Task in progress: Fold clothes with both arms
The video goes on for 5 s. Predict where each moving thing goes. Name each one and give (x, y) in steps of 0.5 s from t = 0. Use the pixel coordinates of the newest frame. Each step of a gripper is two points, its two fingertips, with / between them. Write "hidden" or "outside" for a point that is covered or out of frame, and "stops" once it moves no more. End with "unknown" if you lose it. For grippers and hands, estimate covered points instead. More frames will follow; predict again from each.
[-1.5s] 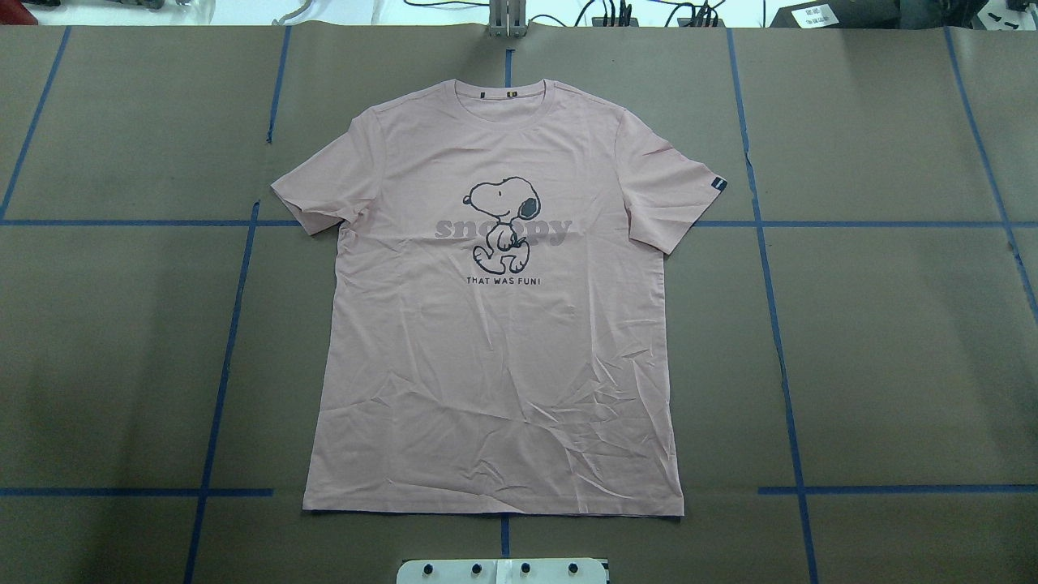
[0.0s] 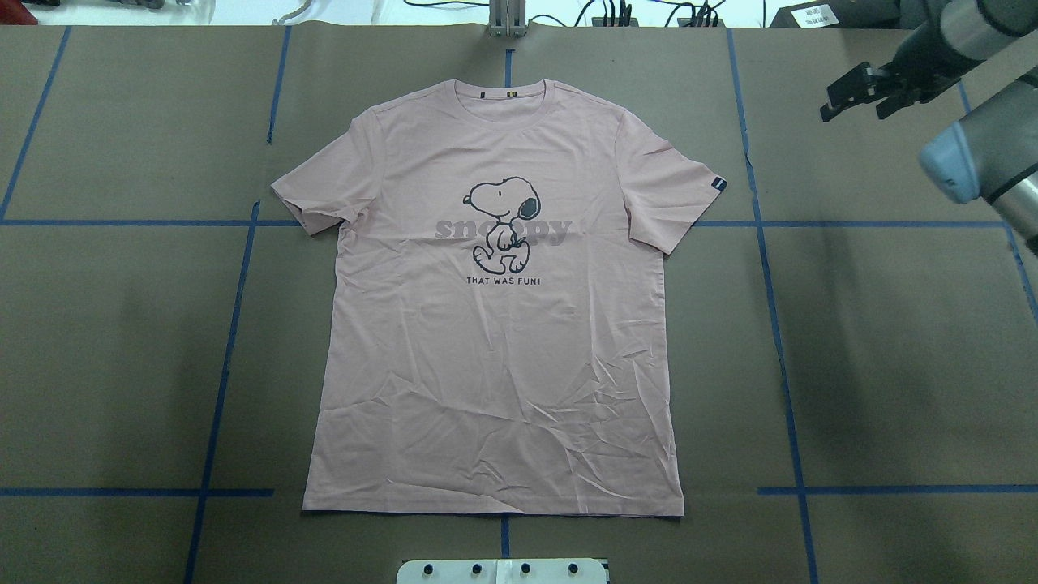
robot's right gripper: (827, 118)/(879, 115) (718, 150)/(769, 148) (693, 179)/(742, 173) (692, 188)/(740, 182) (697, 190)/(737, 185) (698, 188)/(726, 184) (702, 180)/(703, 180) (667, 164)/(668, 164) (602, 166)/(603, 166) (570, 148)/(571, 148) (546, 143)/(583, 142)

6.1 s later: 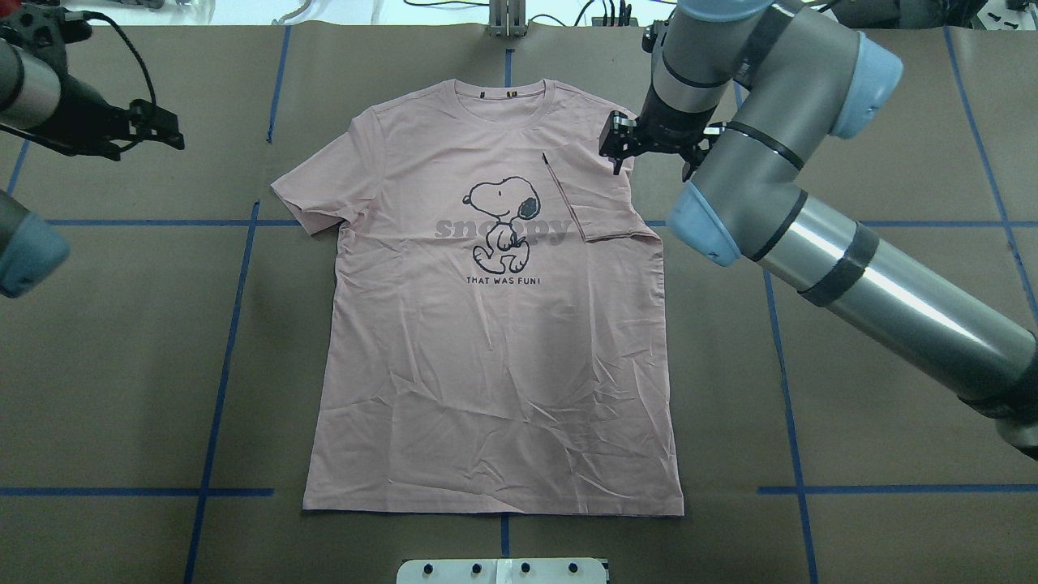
robot's left gripper: (168, 168)/(226, 156) (251, 187)/(303, 171) (259, 192)/(309, 177) (267, 194)/(315, 181) (266, 190)/(310, 180) (267, 188)/(308, 179) (279, 185)/(299, 181) (294, 179)/(294, 179) (333, 150)/(334, 149) (411, 155)/(412, 155) (426, 166)/(451, 154)
robot's right gripper: (644, 176)/(708, 182) (680, 193)/(746, 197) stops

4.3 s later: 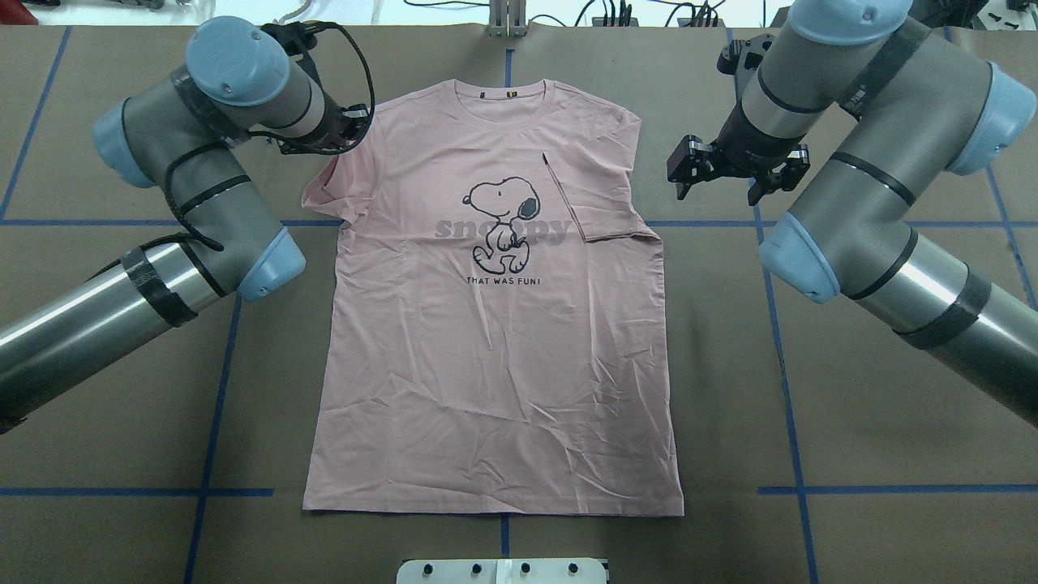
robot's left gripper: (375, 149)/(376, 148) (434, 164)/(437, 162) (409, 171)/(458, 149) (354, 207)/(413, 190) (311, 254)/(375, 239) (311, 278)/(377, 265) (313, 281)/(378, 268) (313, 282)/(378, 268) (312, 282)/(378, 269) (315, 287)/(380, 274) (302, 308)/(367, 292)
robot's right gripper: (682, 196)/(747, 200) (682, 197)/(747, 201) (682, 199)/(747, 204) (653, 261)/(717, 275) (623, 417)/(688, 433) (639, 487)/(703, 503) (644, 499)/(708, 513) (645, 503)/(708, 517) (655, 505)/(693, 514) (672, 506)/(673, 507) (666, 500)/(667, 500)

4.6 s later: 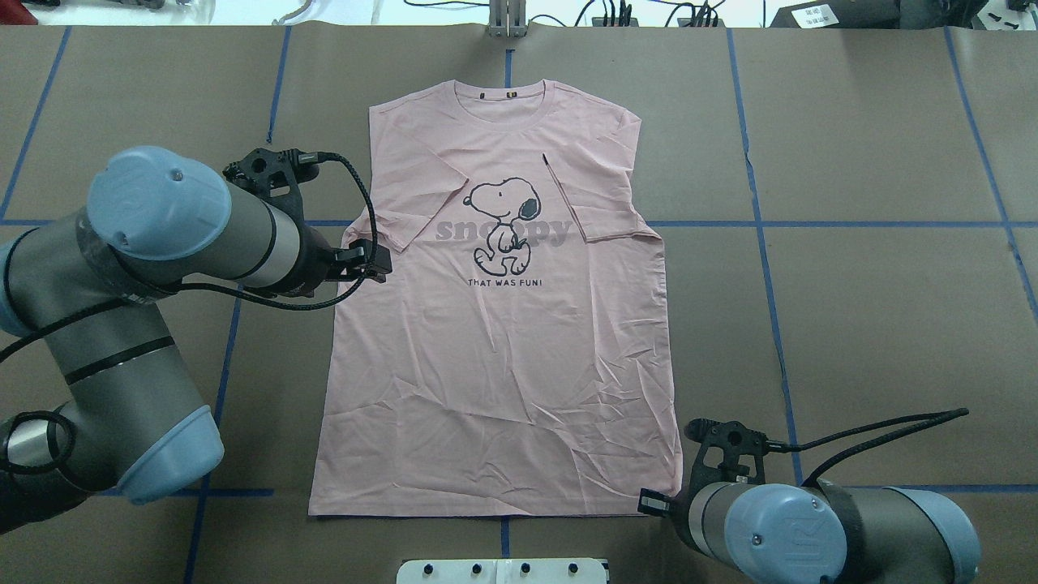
pink Snoopy T-shirt: (500, 303) (500, 303) (500, 303) (500, 303) (500, 303) (500, 303) (500, 303) (496, 307) (495, 307) (499, 312) (501, 388)
robot's left gripper: (315, 287)/(381, 275) (298, 317)/(363, 300) (299, 436)/(362, 408) (293, 498)/(354, 465) (289, 518)/(349, 484) (295, 519)/(348, 490) (299, 516)/(344, 491) (322, 504)/(327, 501) (330, 500)/(332, 499) (349, 527)/(351, 526) outside
robot's right gripper: (671, 506)/(672, 506) (665, 499)/(667, 499) (665, 492)/(666, 493) (665, 491)/(666, 491) (665, 490)/(666, 491) (665, 488)/(666, 489) (665, 487)/(666, 487) (665, 487)/(667, 487) (672, 480)/(673, 480) (692, 502)/(694, 502) (726, 582)/(728, 582)

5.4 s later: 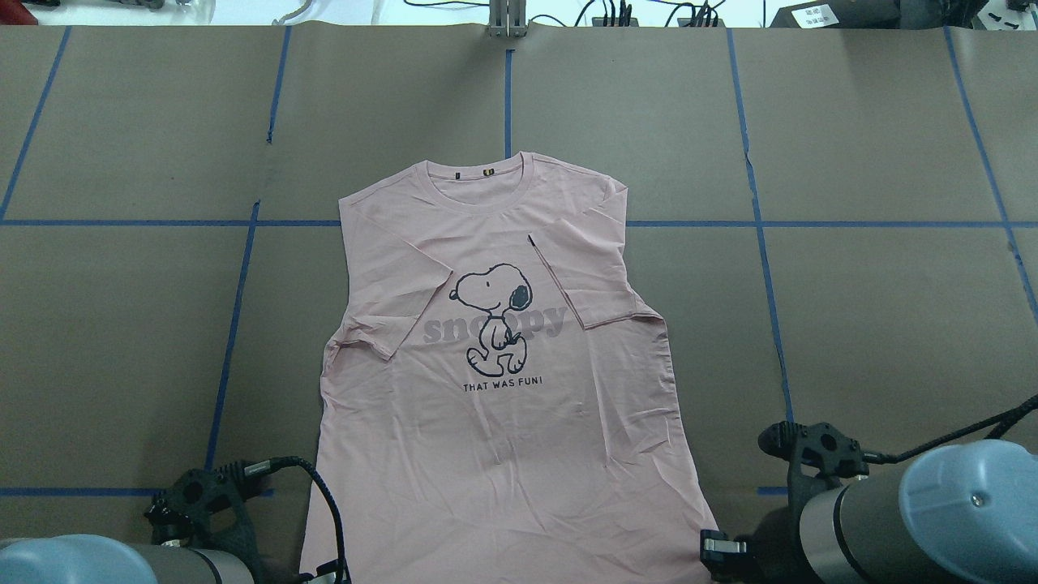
pink Snoopy T-shirt: (498, 391) (494, 335) (491, 296) (480, 280) (475, 271) stops
robot's left gripper: outside (318, 464)/(321, 463) (328, 319)/(330, 318) (311, 212)/(313, 211) (310, 199)/(311, 199) (319, 194)/(320, 194) (307, 199)/(333, 190) (296, 198)/(352, 178) (302, 207)/(360, 184) stops
robot's right gripper: (715, 570)/(717, 570) (670, 394)/(671, 394) (652, 248)/(653, 248) (631, 189)/(632, 189) (620, 166)/(621, 166) (610, 157)/(611, 157) (604, 158)/(622, 161) (601, 191)/(654, 201) (623, 285)/(678, 295) (619, 329)/(672, 336) (634, 334)/(651, 336)

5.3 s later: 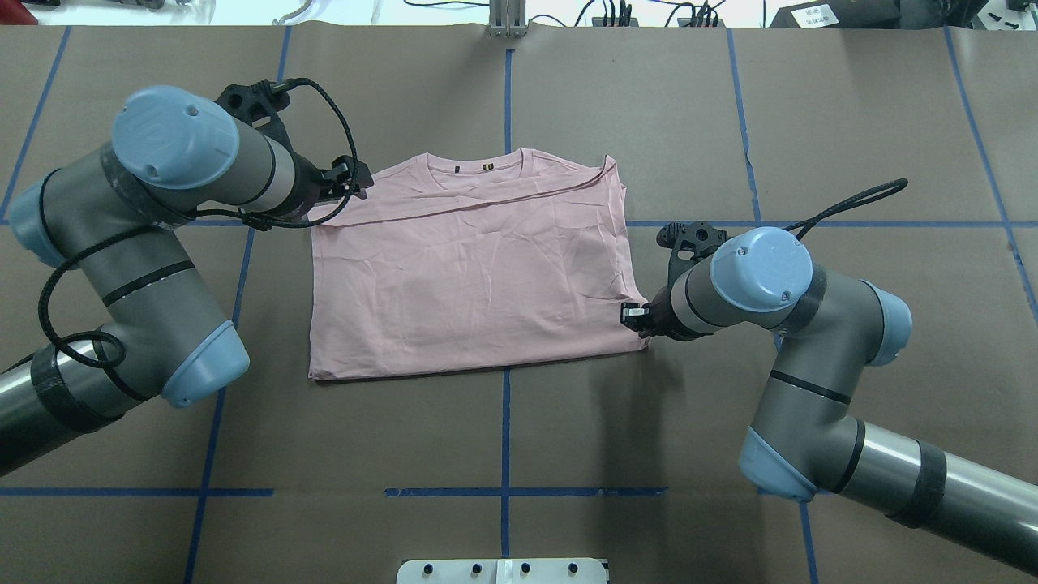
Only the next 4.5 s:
pink Snoopy T-shirt: (477, 268) (491, 278) (563, 341) (582, 377) (590, 396) (590, 396) (590, 396) (590, 396) (590, 395) (581, 389)
robot's left gripper: (303, 217)/(361, 193) (307, 220)/(365, 195) (325, 239)/(383, 214) (351, 289)/(409, 262) (380, 404)/(434, 366) (383, 437)/(432, 402) (381, 438)/(426, 405) (387, 431)/(417, 409) (402, 415)/(403, 414) (381, 352)/(383, 351)
robot's right gripper: (644, 330)/(645, 331) (667, 341)/(668, 341) (720, 471)/(722, 471) (720, 547)/(743, 552) (670, 449)/(737, 472) (652, 424)/(718, 448) (652, 421)/(718, 445) (653, 420)/(719, 445) stops

